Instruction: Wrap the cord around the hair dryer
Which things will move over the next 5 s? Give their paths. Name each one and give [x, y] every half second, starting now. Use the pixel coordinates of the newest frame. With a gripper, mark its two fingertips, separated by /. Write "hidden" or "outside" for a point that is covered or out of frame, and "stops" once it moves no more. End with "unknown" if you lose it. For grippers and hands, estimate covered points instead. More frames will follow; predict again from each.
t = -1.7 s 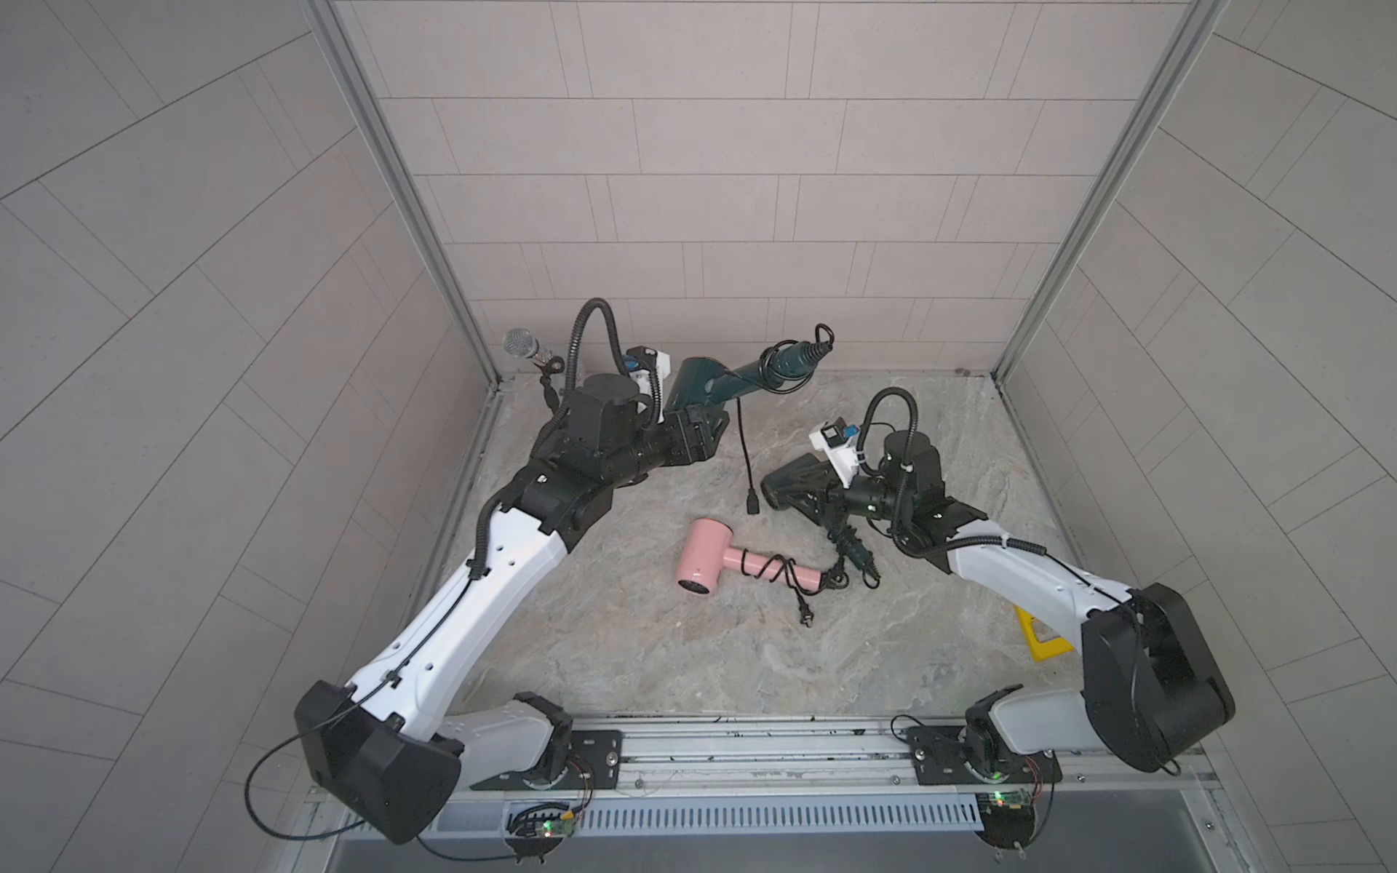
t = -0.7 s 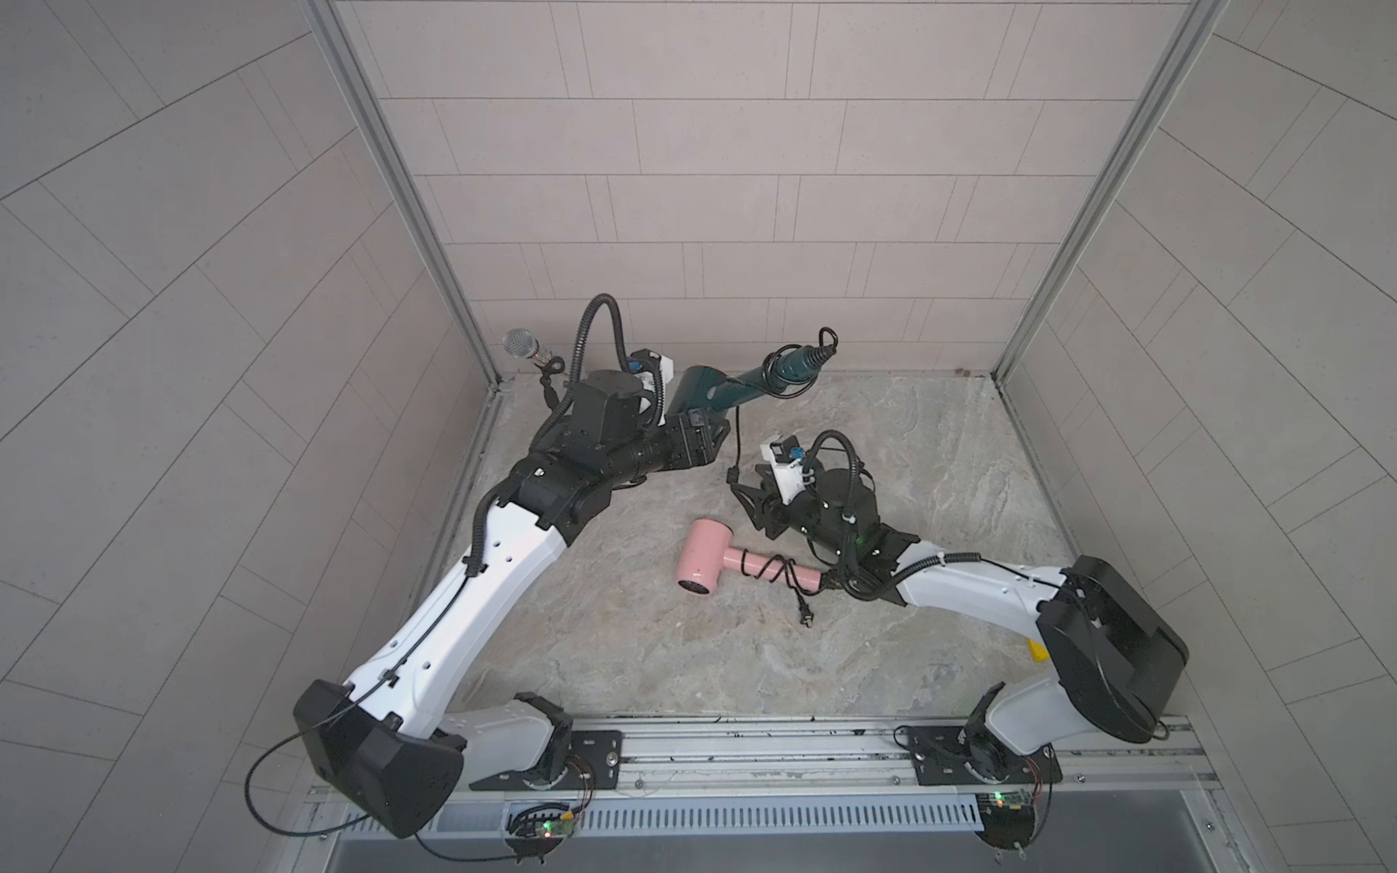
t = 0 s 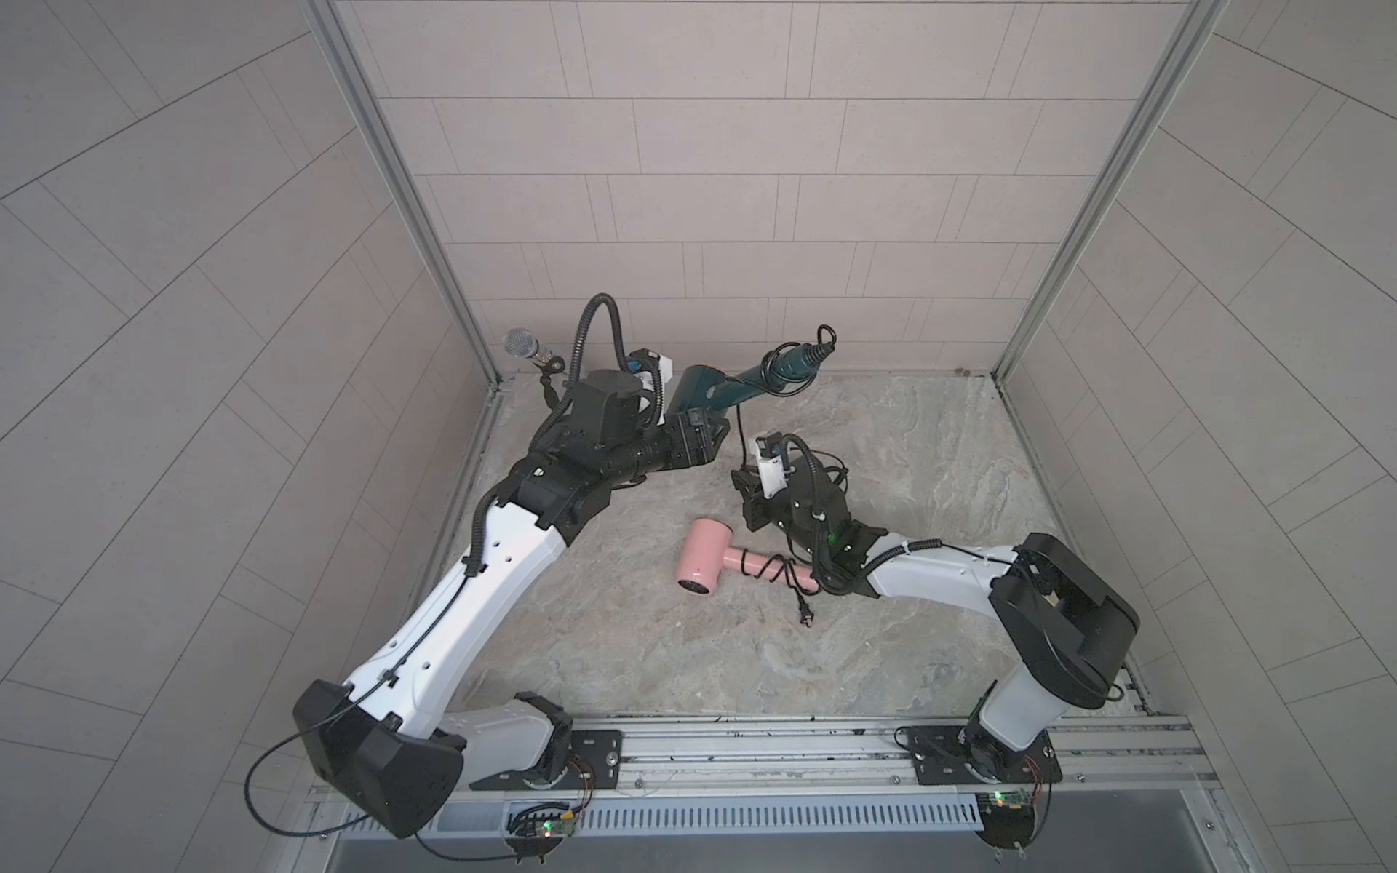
dark green hair dryer: [744, 382] [731, 391] [711, 401] [694, 425] [716, 477] [765, 523] [786, 529] [779, 502] [764, 469] [751, 455] [759, 477]
left gripper: [720, 441]/[727, 419] [707, 444]/[708, 422] [685, 446]/[679, 426] [668, 454]/[652, 439] [694, 486]/[674, 470] [733, 536]/[730, 511] [747, 549]/[757, 519] [740, 524]/[743, 499] [725, 491]/[713, 472] [721, 473]/[698, 458] [738, 482]/[714, 465]
right gripper: [736, 478]/[744, 469] [772, 471]/[780, 464] [787, 491]/[793, 484] [775, 514]/[781, 506] [789, 489]/[796, 480] [824, 474]/[829, 466] [828, 480]/[832, 470] [815, 494]/[819, 484] [805, 507]/[809, 496] [790, 506]/[795, 495] [794, 491]/[798, 481]

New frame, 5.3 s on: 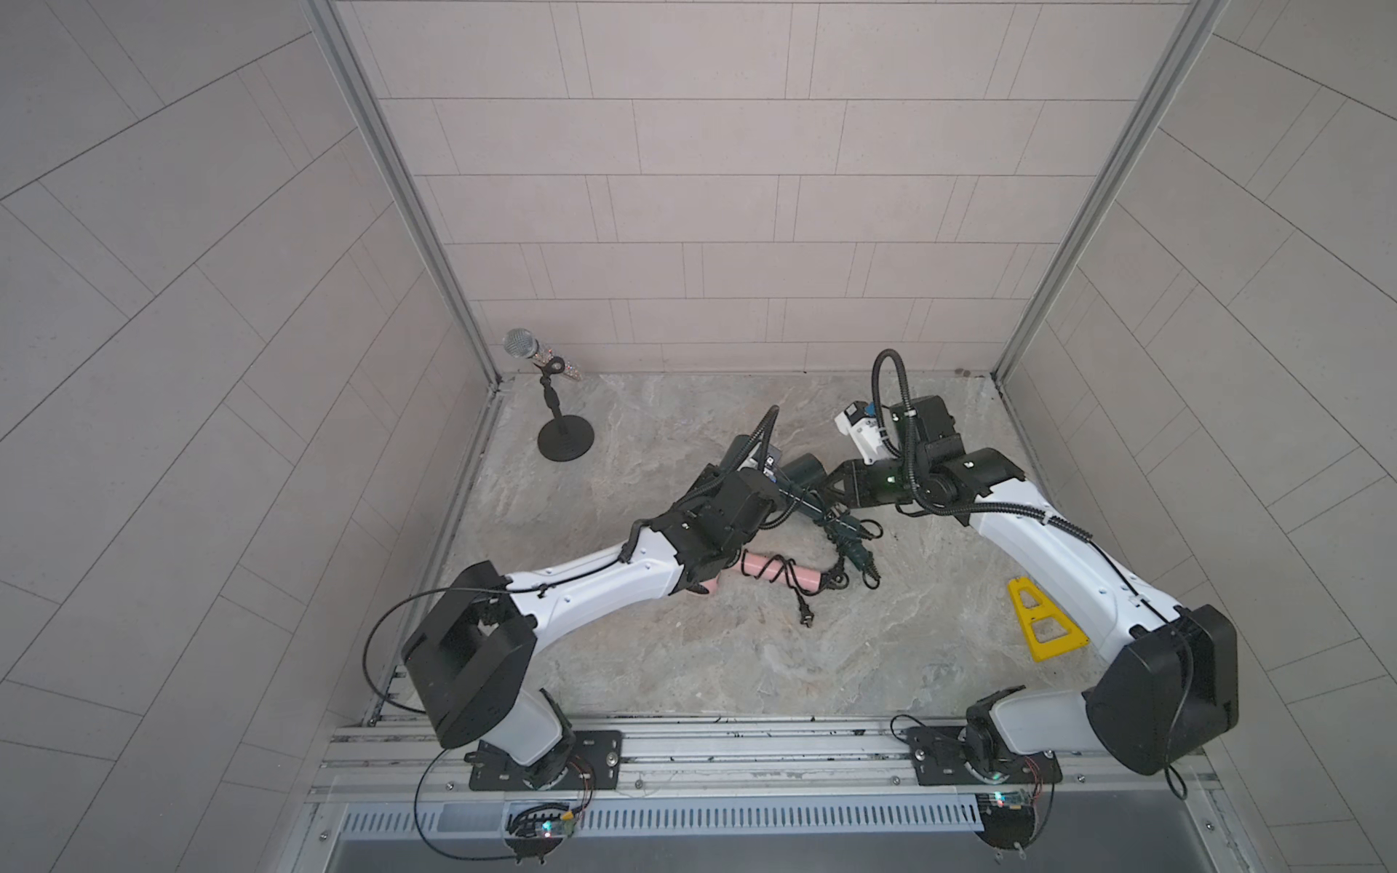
dark green hair dryer: [781, 498] [798, 505] [795, 479] [774, 468] [764, 475] [769, 503] [781, 539] stops
dark green hair dryer: [816, 509] [816, 509] [816, 509] [816, 509] [816, 509] [840, 502] [869, 493] stops
pink hair dryer: [738, 561] [738, 561] [738, 561] [738, 561] [738, 561] [728, 570] [716, 581] stops
left gripper: [751, 491]/[731, 471] [768, 517]/[762, 489] [761, 506]/[758, 480] [740, 504]/[736, 478] [731, 505]/[724, 480] [709, 489]/[704, 461] [683, 474]/[681, 441] [705, 495]/[705, 463] [760, 504]/[771, 480] [769, 510]/[767, 489] [776, 513]/[762, 494]
right gripper: [819, 491]/[823, 482] [834, 501]/[838, 493] [839, 489]/[844, 480] [840, 485]/[845, 476] [828, 507]/[834, 496] [803, 526]/[810, 515] [777, 548]/[786, 537] [801, 559]/[808, 546] [821, 559]/[825, 543] stops

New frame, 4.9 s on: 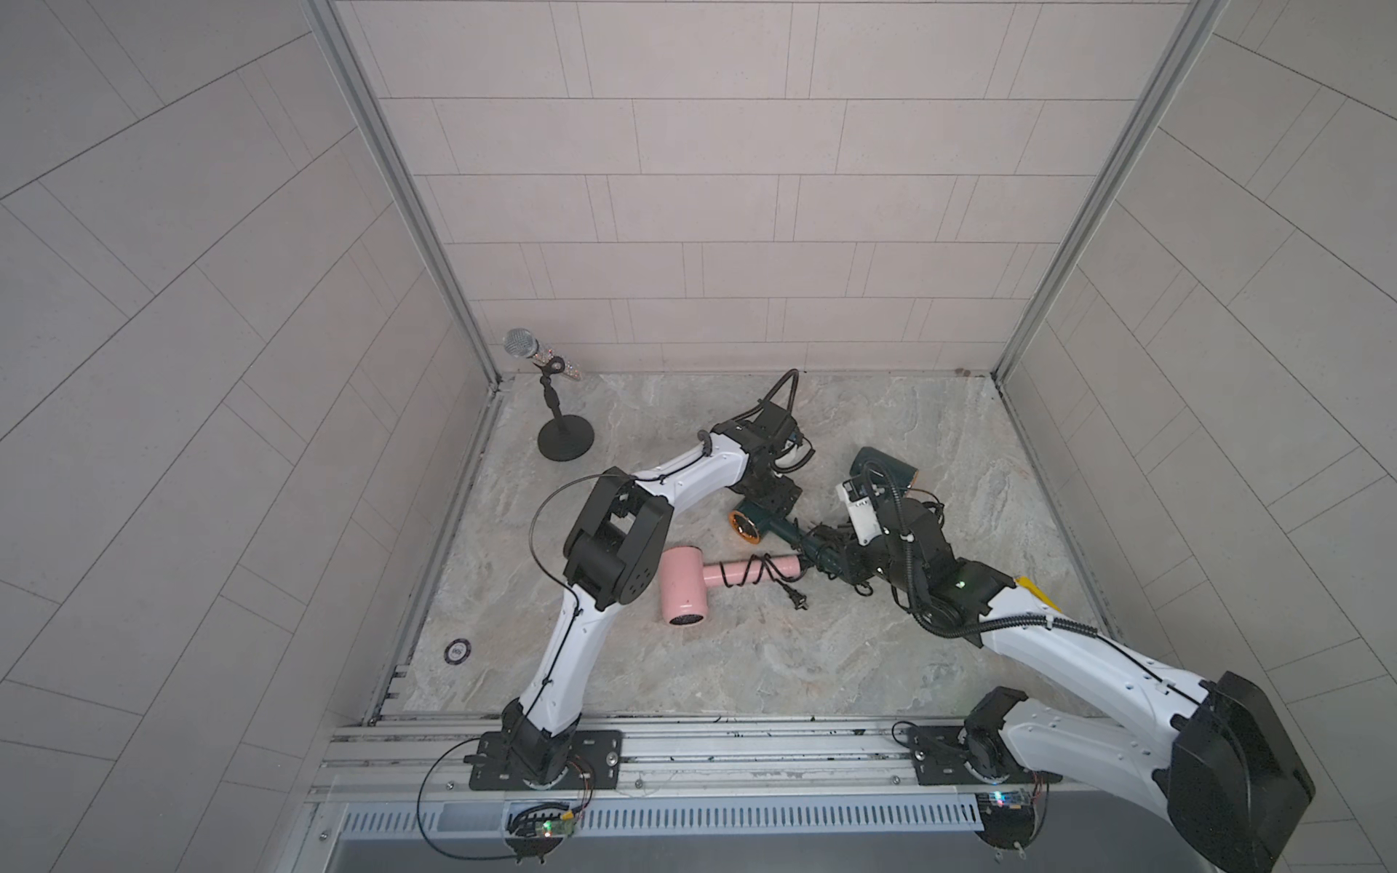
dark green hair dryer: [788, 530] [784, 526] [757, 471] [756, 473] [745, 458] [746, 443] [748, 443] [750, 445] [757, 442] [765, 438] [759, 427]
left gripper: [777, 515]/[764, 495] [773, 506]/[755, 489] [738, 452]/[727, 432] [729, 452]/[718, 432] [708, 445]/[707, 423] [705, 433]/[714, 411] stops
right gripper: [821, 559]/[825, 543] [834, 546]/[836, 526] [886, 548]/[877, 500] [864, 546]/[865, 514] [849, 553]/[852, 526] [822, 549]/[823, 519] [802, 529]/[814, 502] [783, 505]/[810, 484] [783, 496]/[809, 479] [788, 491]/[808, 478] [795, 497]/[812, 487]

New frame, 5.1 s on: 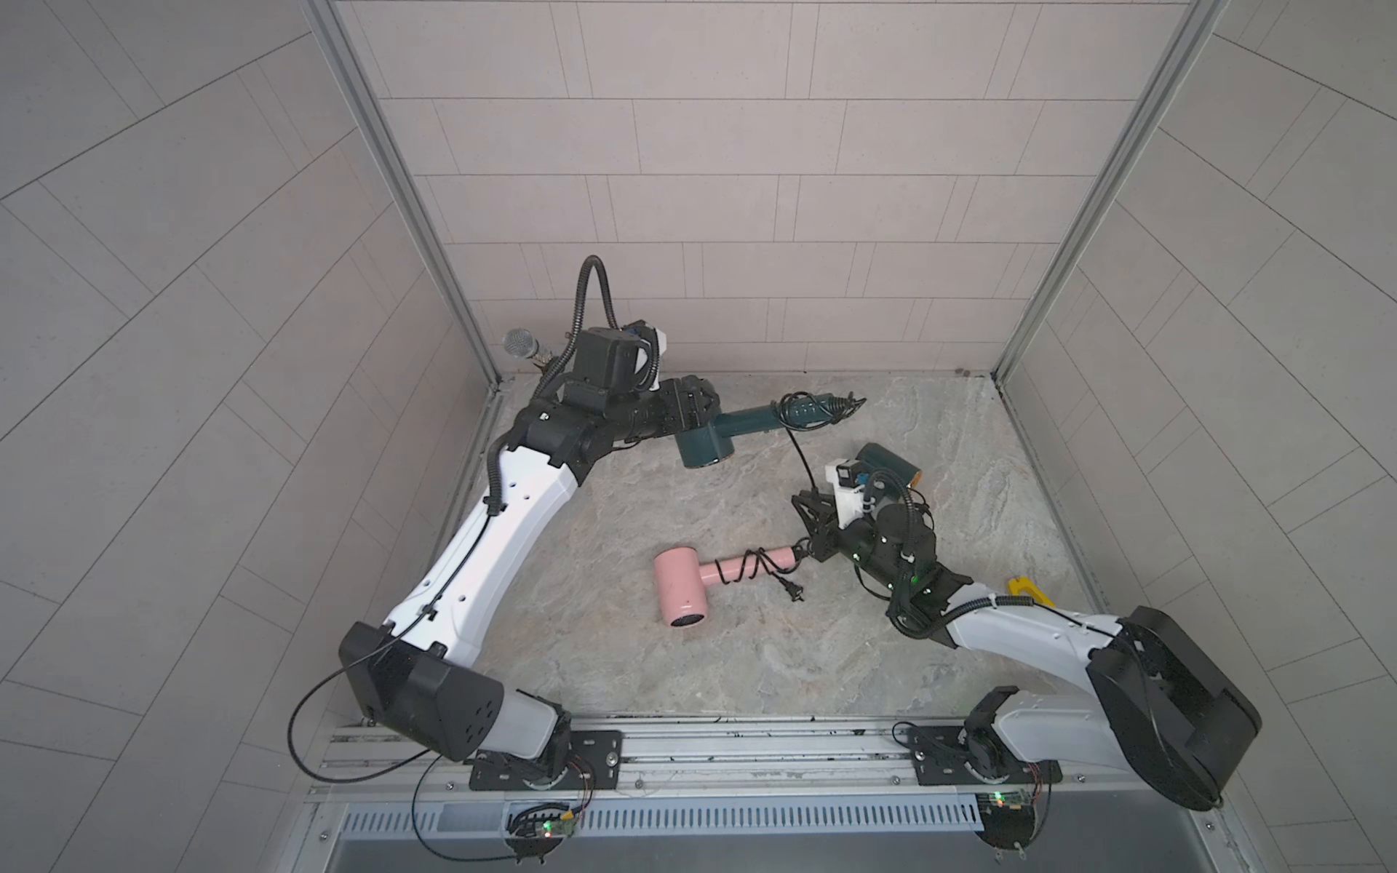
dark green hair dryer: [755, 423] [720, 426] [718, 430] [721, 474] [744, 512] [753, 477] [754, 456] [741, 455] [726, 463] stops
left gripper: [707, 426]/[709, 402] [674, 436]/[668, 412] [681, 441]/[664, 423] [692, 472]/[677, 453] [707, 499]/[710, 470] [704, 483]/[702, 455] [704, 478]/[695, 447] [699, 472]/[687, 444] [686, 476]/[673, 454] [692, 464]/[675, 449] [698, 463]/[671, 455]
right gripper: [797, 500]/[814, 491] [799, 528]/[814, 517] [773, 548]/[786, 537] [784, 519]/[794, 510] [799, 497]/[808, 488] [788, 491]/[797, 481] [777, 484]/[789, 472] [769, 482]/[783, 472] [760, 498]/[771, 489] [756, 497]/[767, 493] [749, 508]/[762, 501]

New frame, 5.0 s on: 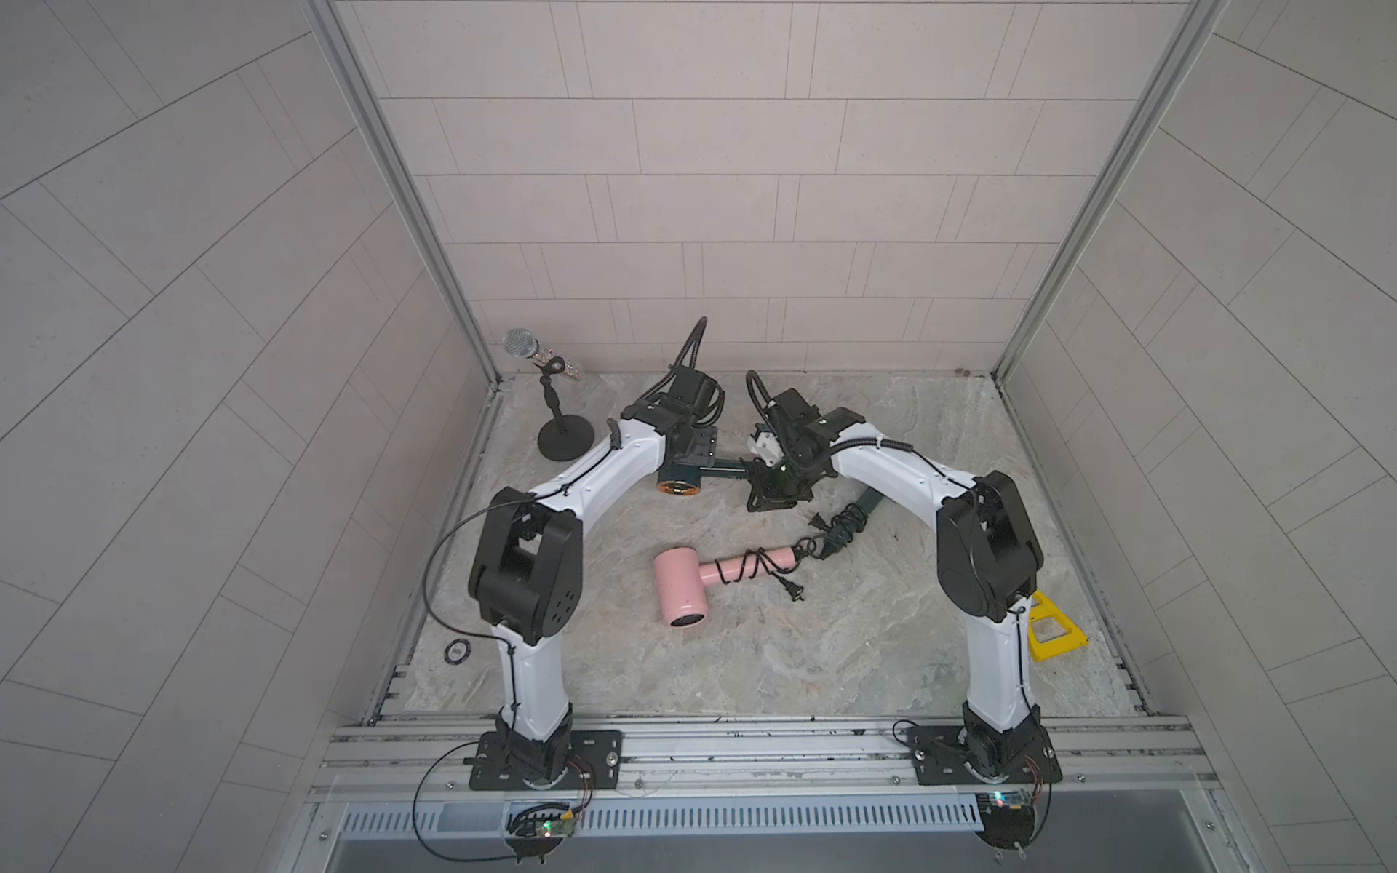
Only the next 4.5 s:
dark green hair dryer: [718, 465] [731, 475] [739, 487] [746, 498] stops
left gripper: [698, 463]/[670, 456] [715, 468]/[686, 459] [726, 474]/[698, 464] [736, 479]/[708, 467] [696, 452]/[675, 444] [614, 480]/[593, 473] [603, 500]/[592, 478] [604, 511]/[599, 483] [607, 518]/[603, 490] [609, 522]/[605, 493]
right gripper: [749, 509]/[762, 502] [760, 513]/[775, 507] [766, 495]/[781, 483] [770, 463]/[783, 440] [842, 468]/[854, 446] [903, 524]/[908, 497] stops

